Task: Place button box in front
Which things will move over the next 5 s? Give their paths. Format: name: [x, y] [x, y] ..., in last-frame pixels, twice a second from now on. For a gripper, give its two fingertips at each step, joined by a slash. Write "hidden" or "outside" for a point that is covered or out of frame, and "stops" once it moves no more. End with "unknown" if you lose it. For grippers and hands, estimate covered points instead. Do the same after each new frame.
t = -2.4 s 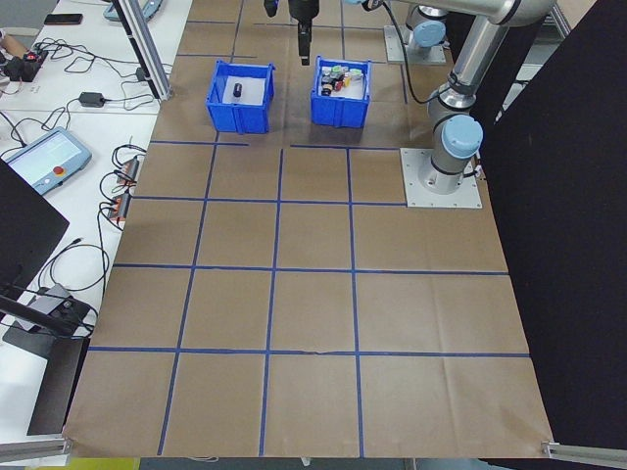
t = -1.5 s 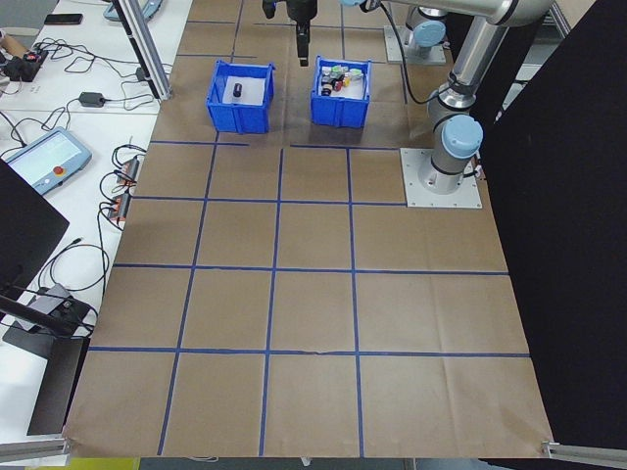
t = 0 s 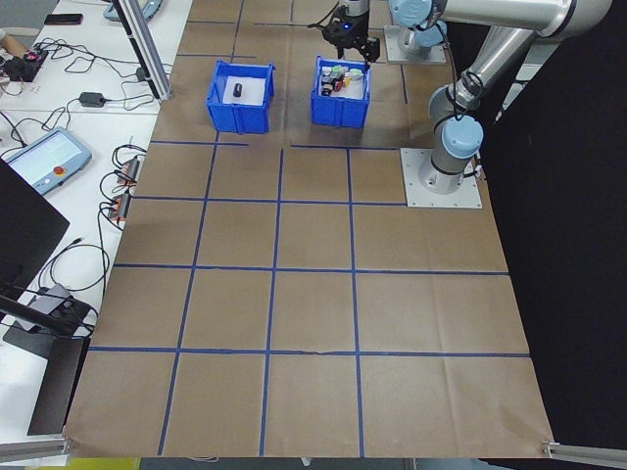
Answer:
blue bin of colored buttons: [341, 92] [341, 92] [341, 92] [341, 92] [341, 92] [341, 92] [341, 92] [337, 92] [326, 91] [293, 91] [259, 91]
blue bin with black cylinder: [241, 96] [241, 96] [241, 96] [241, 96] [241, 96] [240, 95] [238, 93] [234, 71] [233, 42] [243, 26] [253, 10]
left gripper: outside outside [257, 51]/[283, 56] [257, 64]/[283, 69] [257, 82]/[282, 85] [258, 92]/[280, 94] [260, 84]/[271, 86] [257, 58]/[263, 59] [252, 29]/[258, 30] outside outside
right gripper: [340, 59]/[366, 67] [351, 67]/[378, 72] [361, 75]/[390, 77] [361, 79]/[389, 80] [357, 81]/[384, 82] [356, 84]/[379, 84] [361, 85]/[373, 85] [360, 84]/[367, 84] [351, 81]/[356, 82] [319, 81]/[325, 82] [288, 81]/[294, 82]

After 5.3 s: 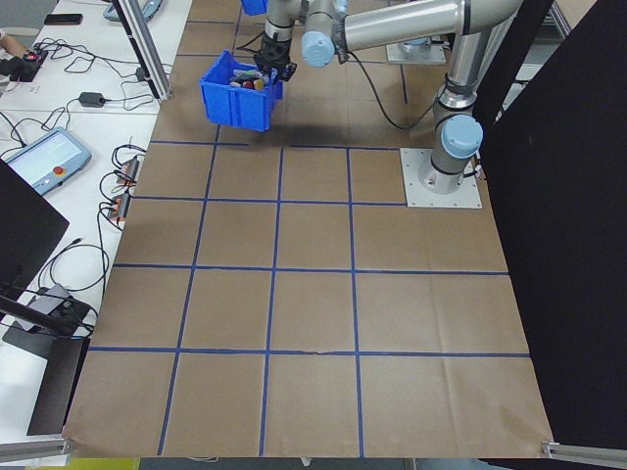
blue bin of colored buttons: [241, 91] [232, 87] [222, 82] [213, 78] [220, 83] [227, 87] stops
blue bin with black cylinder: [259, 1] [276, 2] [294, 2] [312, 3] [321, 16] [328, 29] [329, 40] [328, 53] [326, 67] [325, 76] [325, 78]
left gripper: outside outside outside outside outside outside [351, 23]/[356, 24] [350, 37]/[355, 39] [348, 52]/[354, 54] [347, 62]/[353, 64] [345, 65]/[354, 68]
right gripper: [270, 81]/[276, 82] [259, 75]/[265, 76] [247, 70]/[253, 71] [236, 64]/[242, 65] [241, 65]/[248, 66] [244, 62]/[257, 64] [243, 53]/[269, 59] [264, 57]/[281, 63] [286, 60]/[293, 68] [302, 62]/[304, 72] [309, 64]/[310, 73]

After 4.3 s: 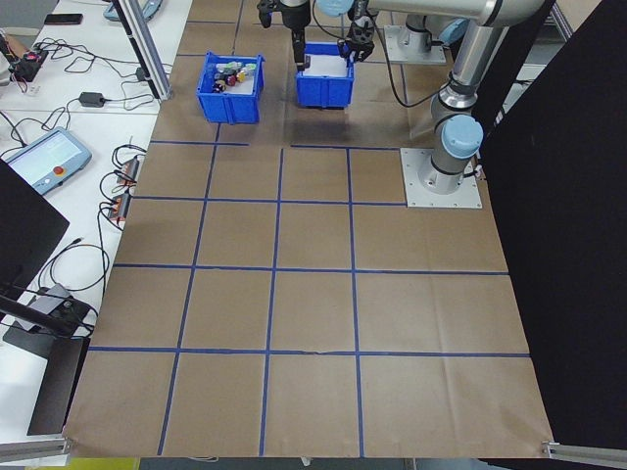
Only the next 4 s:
right gripper: [299, 62]/[301, 70] [308, 63]/[309, 73] [309, 64]/[310, 73] [311, 63]/[311, 73] [313, 63]/[313, 72] [315, 63]/[315, 71] stops

